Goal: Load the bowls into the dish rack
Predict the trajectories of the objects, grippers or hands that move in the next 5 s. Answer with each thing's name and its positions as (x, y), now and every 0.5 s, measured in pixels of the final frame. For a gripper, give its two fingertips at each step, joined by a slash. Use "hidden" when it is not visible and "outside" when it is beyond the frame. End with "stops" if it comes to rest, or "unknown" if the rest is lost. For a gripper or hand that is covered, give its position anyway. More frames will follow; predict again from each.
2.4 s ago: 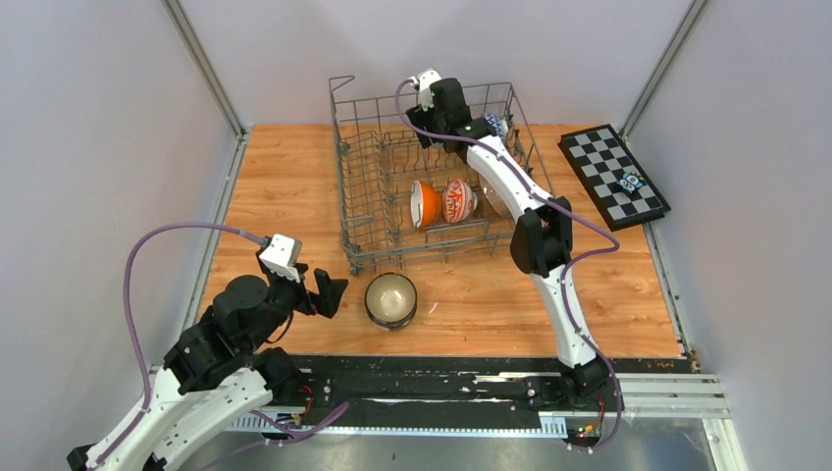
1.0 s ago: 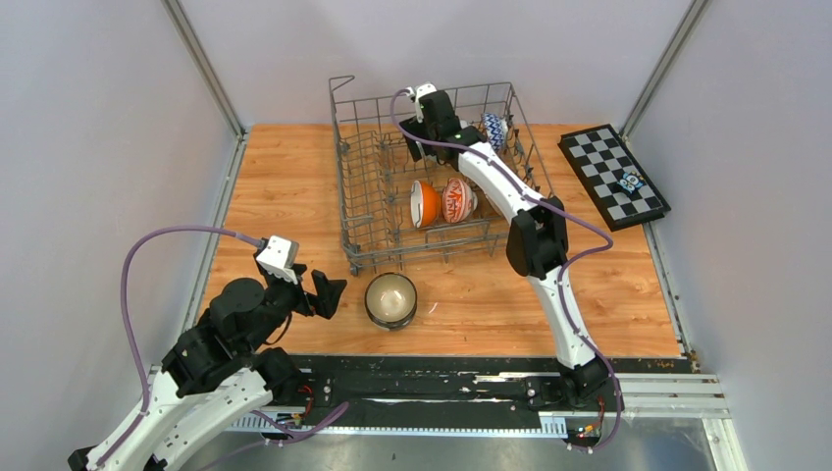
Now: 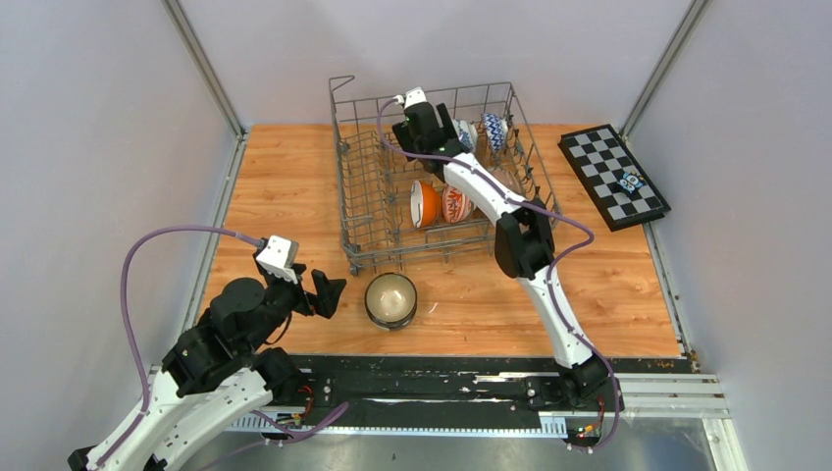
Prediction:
robot's left gripper: (306, 265)/(344, 278) (306, 265)/(344, 278) (306, 265)/(344, 278) (306, 265)/(344, 277) (306, 265)/(344, 277) (306, 265)/(343, 277) (306, 265)/(343, 277) (305, 265)/(343, 277) (305, 265)/(343, 277) (313, 266)/(350, 280) (330, 275)/(364, 286)
robot's right gripper: (417, 145)/(446, 132) (419, 142)/(447, 132) (419, 141)/(447, 131) (420, 138)/(447, 127) (424, 135)/(451, 122) (429, 136)/(446, 129) (439, 132)/(447, 129) (438, 132)/(456, 128) (458, 98)/(488, 96) (470, 164)/(503, 160) (471, 224)/(499, 217)

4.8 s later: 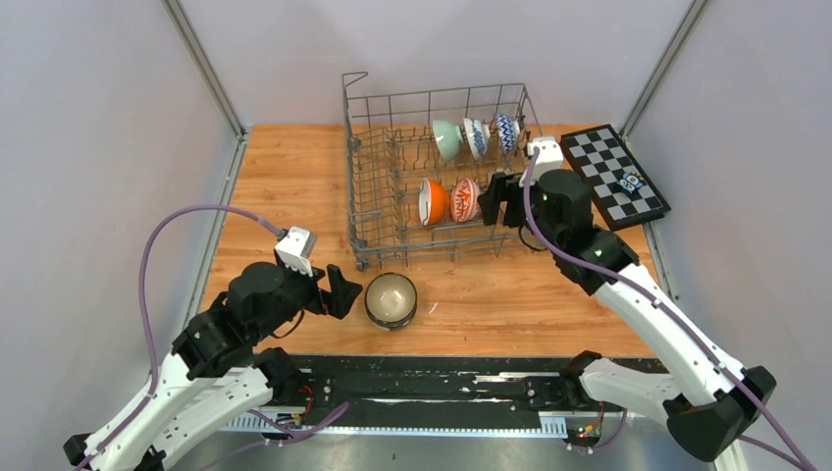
robot's left gripper: (325, 271)/(361, 284) (332, 279)/(367, 288) (329, 280)/(363, 289) (330, 281)/(363, 290) (330, 281)/(364, 291) (331, 281)/(364, 290) (341, 285)/(373, 295) (365, 297)/(389, 305) (370, 295)/(385, 299) (378, 297)/(380, 297) (377, 297)/(379, 298)
robot's right gripper: (479, 196)/(510, 191) (440, 264)/(466, 253) (410, 293)/(433, 280) (405, 293)/(425, 283) (406, 294)/(416, 289) (411, 289)/(411, 288) (416, 281)/(417, 280) (420, 285)/(420, 285) (421, 289)/(422, 288) (413, 286)/(414, 286) (408, 289)/(419, 281)

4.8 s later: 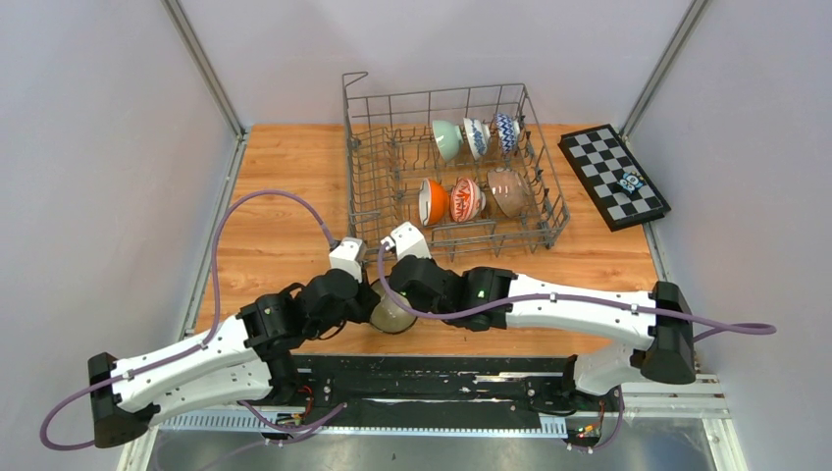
dark patterned bowl with beige inside: (393, 306) (390, 307) (389, 294) (389, 284) (389, 278) (387, 276) (386, 275) (386, 273) (385, 271) (389, 266) (404, 255)
robot's left gripper: (377, 296)/(379, 297) (378, 296)/(379, 296) (385, 284)/(386, 284) (387, 272)/(388, 272) (386, 267)/(387, 268) (385, 266)/(385, 266) (383, 263)/(383, 263) (380, 261)/(381, 261) (380, 260)/(382, 261) (378, 259)/(386, 261) (363, 254)/(378, 258)
robot's right gripper: (410, 286)/(414, 283) (409, 296)/(437, 275) (407, 301)/(437, 277) (395, 295)/(421, 274) (388, 298)/(410, 277) (386, 297)/(406, 277) (383, 293)/(403, 273) (383, 284)/(400, 269) (384, 283)/(401, 268) (389, 280)/(407, 265) (400, 272)/(420, 258)

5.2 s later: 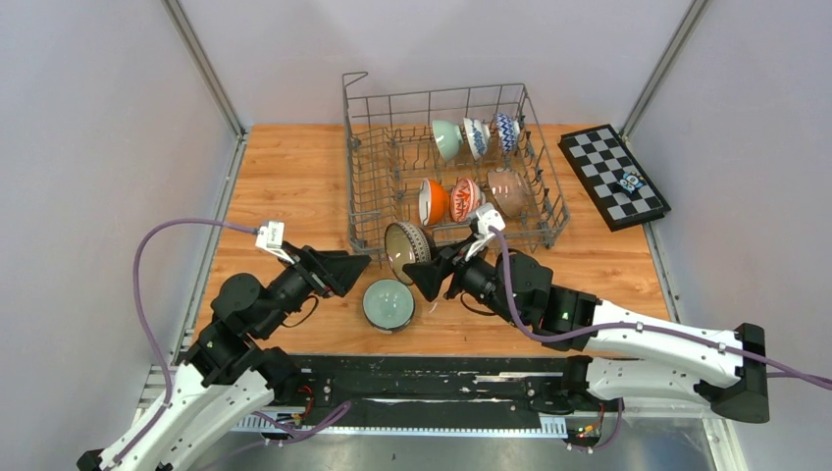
dark patterned bowl with beige inside: (410, 251) (427, 198) (427, 149) (413, 149) (409, 170) stops
robot's left gripper: (348, 251)/(368, 255) (310, 250)/(343, 257) (287, 258)/(325, 268) (292, 263)/(330, 273) stops
robot's right gripper: (405, 263)/(428, 249) (420, 213)/(448, 201) (414, 162)/(444, 152) (395, 132)/(422, 121) (406, 109)/(406, 109) (407, 126)/(408, 126) (415, 135)/(437, 130) (405, 135)/(426, 133) (403, 144)/(422, 144) (404, 147)/(420, 146) (403, 153)/(416, 151)

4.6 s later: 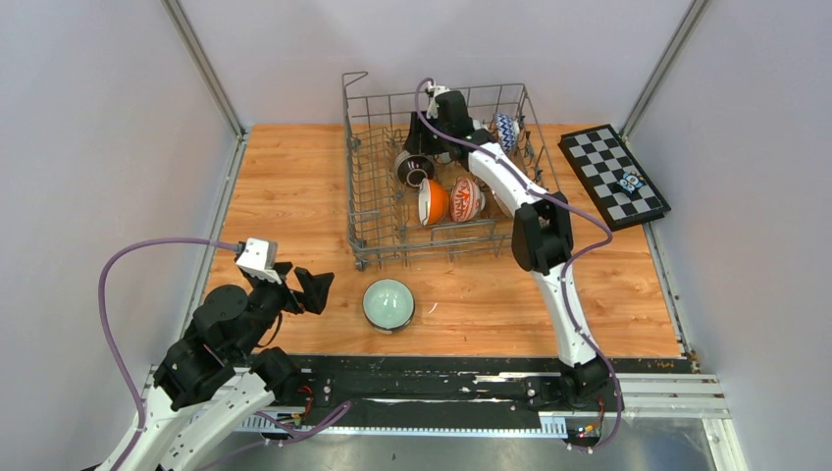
robot's right gripper: (405, 148)/(421, 147) (404, 153)/(416, 151) (407, 158)/(419, 152) (403, 190)/(414, 181) (397, 167)/(413, 155) (398, 153)/(420, 143) (396, 155)/(418, 145) (398, 159)/(417, 146) (406, 167)/(425, 154) (406, 170)/(414, 161) (408, 175)/(414, 165)

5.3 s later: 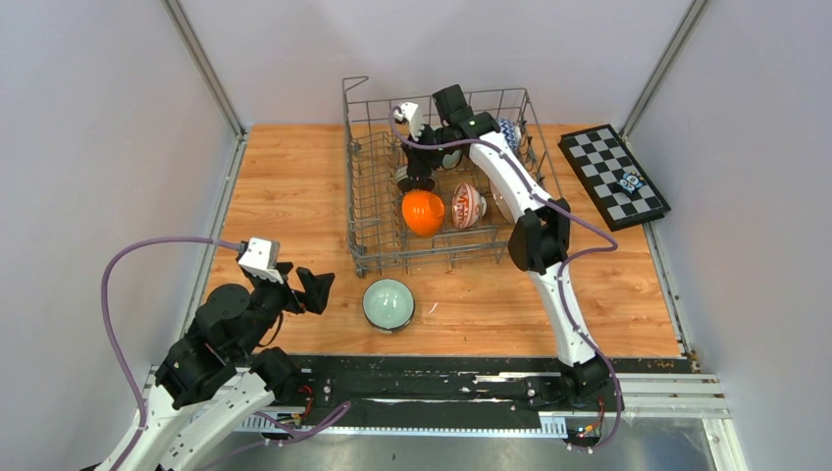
dark patterned bowl with beige inside: (415, 178) (418, 180) (425, 184) (428, 185) (429, 186) (429, 187) (426, 183) (426, 177) (425, 181) (426, 212) (416, 230)
orange bowl: (422, 212) (421, 217) (419, 225) (419, 230) (421, 250) (421, 251) (421, 251) (421, 251) (421, 251) (421, 251) hidden
robot's left gripper: (293, 263)/(332, 272) (295, 263)/(333, 272) (295, 263)/(334, 272) (295, 263)/(333, 273) (294, 263)/(332, 274) (294, 264)/(332, 275) (295, 264)/(332, 276) (295, 264)/(332, 276) (302, 258)/(339, 270) (338, 231)/(373, 246) (365, 233)/(397, 243)
robot's right gripper: (408, 178)/(413, 168) (406, 178)/(408, 172) (403, 203)/(403, 203) (414, 194)/(422, 186) (423, 170)/(446, 163) (432, 171)/(453, 168) (446, 183)/(447, 183) (446, 175)/(446, 175) (447, 174)/(447, 174) (449, 197)/(450, 197) (432, 221)/(433, 221)

